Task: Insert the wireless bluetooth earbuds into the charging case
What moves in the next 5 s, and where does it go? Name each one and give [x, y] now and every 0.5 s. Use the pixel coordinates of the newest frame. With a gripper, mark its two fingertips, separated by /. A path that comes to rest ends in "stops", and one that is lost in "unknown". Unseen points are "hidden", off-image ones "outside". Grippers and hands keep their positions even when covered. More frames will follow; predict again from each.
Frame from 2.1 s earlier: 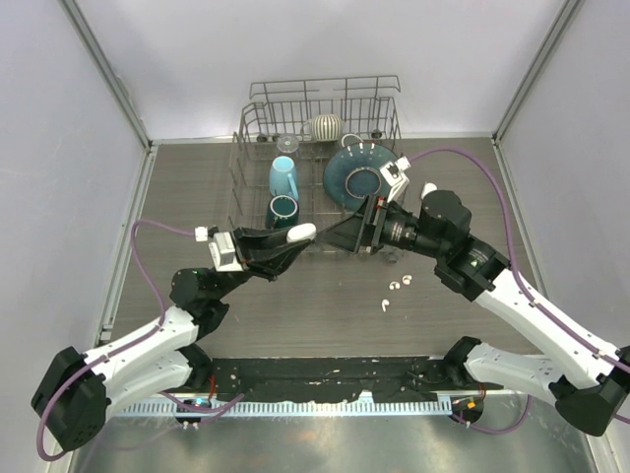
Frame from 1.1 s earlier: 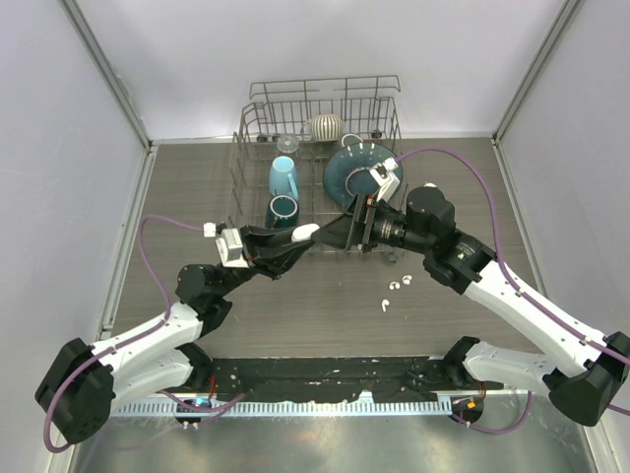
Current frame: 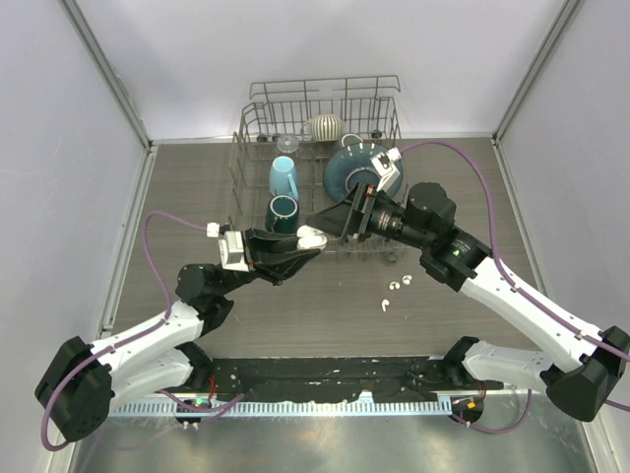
white rounded-square charging case: [311, 238] [308, 235] [304, 231] [306, 231] [306, 230] [307, 230] [303, 230] [296, 231] stops
robot's left gripper: [315, 238]/[318, 248] [311, 235]/[315, 244] [308, 232]/[312, 241] [309, 232]/[313, 241] [310, 231]/[314, 240] [312, 231]/[316, 240] [308, 231]/[312, 240] [299, 232]/[304, 241] stops
robot's right gripper: [308, 219]/[322, 220] [314, 215]/[325, 216] [312, 228]/[321, 233] [308, 229]/[313, 235] [308, 233]/[311, 236] [309, 233]/[313, 235] [326, 226]/[341, 225] [380, 267]/[403, 274] [386, 291]/[404, 298] [381, 293]/[395, 298] [381, 299]/[393, 302]

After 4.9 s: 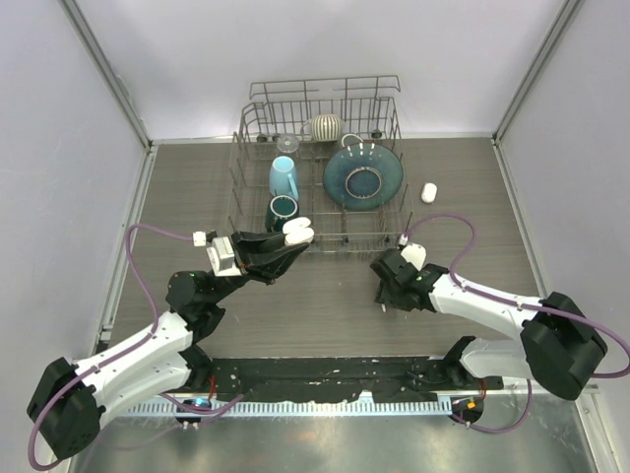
white stemmed earbud: [385, 305] [384, 305] [383, 306] [382, 306] [381, 299] [378, 283] [368, 253] [351, 222] hidden hidden hidden
robot's right gripper: [381, 299]/[394, 302] [383, 299]/[392, 301] [381, 298]/[391, 300] [380, 299]/[389, 301] [381, 300]/[388, 302] [378, 292]/[384, 293] [377, 238]/[382, 239] [343, 210]/[347, 208] [306, 221]/[311, 218] [300, 225]/[305, 222] [299, 225]/[304, 222]

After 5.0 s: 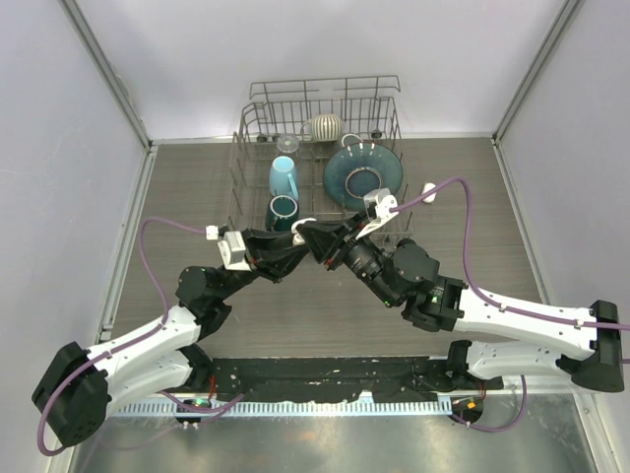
robot's right gripper: [299, 225]/[304, 222] [299, 225]/[304, 222] [298, 224]/[303, 221] [296, 222]/[301, 219] [298, 225]/[304, 222] [299, 227]/[304, 224] [292, 235]/[310, 225] [302, 229]/[320, 215] [303, 223]/[303, 223] [301, 230]/[301, 230] [308, 227]/[309, 226]

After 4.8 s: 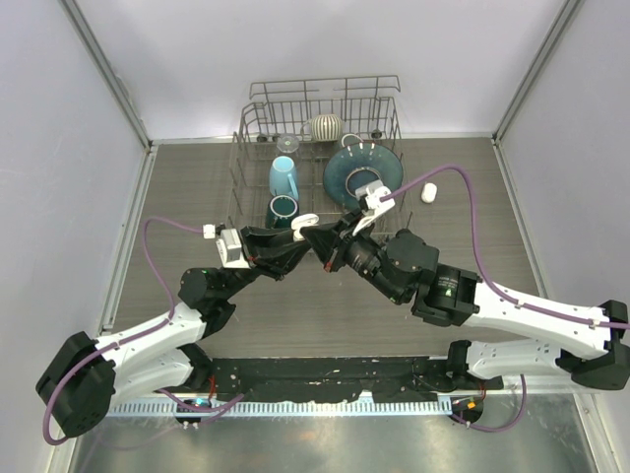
white rounded-square charging case: [306, 228] [316, 238] [323, 245] [325, 247] [325, 245] [325, 276] [323, 291] [321, 298] [318, 295] stops
robot's left gripper: [310, 229]/[314, 237] [316, 236]/[319, 245] [328, 251]/[330, 261] [328, 249]/[330, 259] [328, 243]/[331, 252] [328, 275]/[330, 281] [317, 296]/[322, 297] [324, 298]/[328, 296] [318, 296]/[322, 294] [313, 295]/[319, 293] [306, 296]/[317, 293]
robot's right gripper: [303, 229]/[303, 229] [320, 210]/[328, 207] [324, 205]/[334, 204] [319, 216]/[327, 215] [333, 229]/[339, 227] [367, 217]/[377, 219] [369, 219]/[378, 221] [372, 219]/[381, 221] [374, 221]/[385, 223] [381, 221]/[391, 224] [383, 222]/[401, 227]

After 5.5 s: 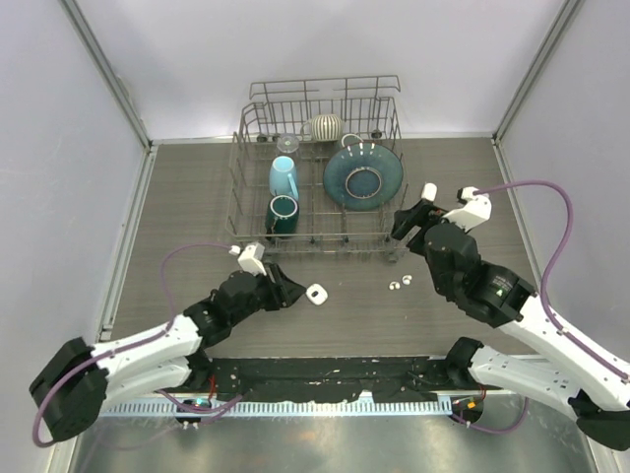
white oblong charging case: [429, 192] [429, 192] [429, 192] [429, 192] [429, 192] [429, 192] [429, 192] [430, 193] [431, 195] [429, 201] [425, 210]
robot's left gripper: [291, 289]/[303, 287] [249, 261]/[272, 261] [247, 254]/[280, 255] [219, 255]/[252, 256] [225, 259]/[261, 265] [225, 265]/[262, 270] [225, 261]/[259, 264] stops
robot's right gripper: [399, 213]/[427, 224] [433, 190]/[464, 207] [418, 176]/[451, 191] [445, 169]/[478, 187] [454, 171]/[486, 190] [465, 180]/[492, 199] [434, 187]/[458, 200] [421, 188]/[444, 199] [424, 191]/[440, 200] [428, 205]/[437, 215] [422, 203]/[433, 219]

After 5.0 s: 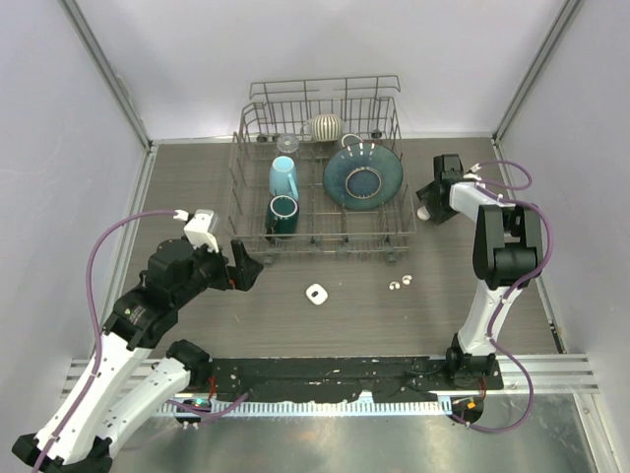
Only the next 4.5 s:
white oblong charging case: [425, 210] [425, 209] [425, 209] [428, 209] [445, 199] [457, 197] [459, 203] [412, 202] [357, 206] [325, 209]
robot's left gripper: [229, 259]/[262, 264] [232, 260]/[264, 265] [232, 259]/[264, 264] [232, 258]/[264, 259] [203, 234]/[238, 222] [180, 235]/[215, 221] [209, 219]/[243, 214] [263, 222]/[291, 221] [288, 211]/[317, 212] [305, 208]/[332, 212]
robot's right gripper: [422, 203]/[433, 219] [428, 204]/[436, 215] [425, 202]/[436, 215] [430, 210]/[437, 220] [454, 183]/[461, 194] [460, 192]/[467, 204] [469, 191]/[473, 204] [429, 194]/[430, 207] [347, 202]/[349, 214] [340, 197]/[341, 208]

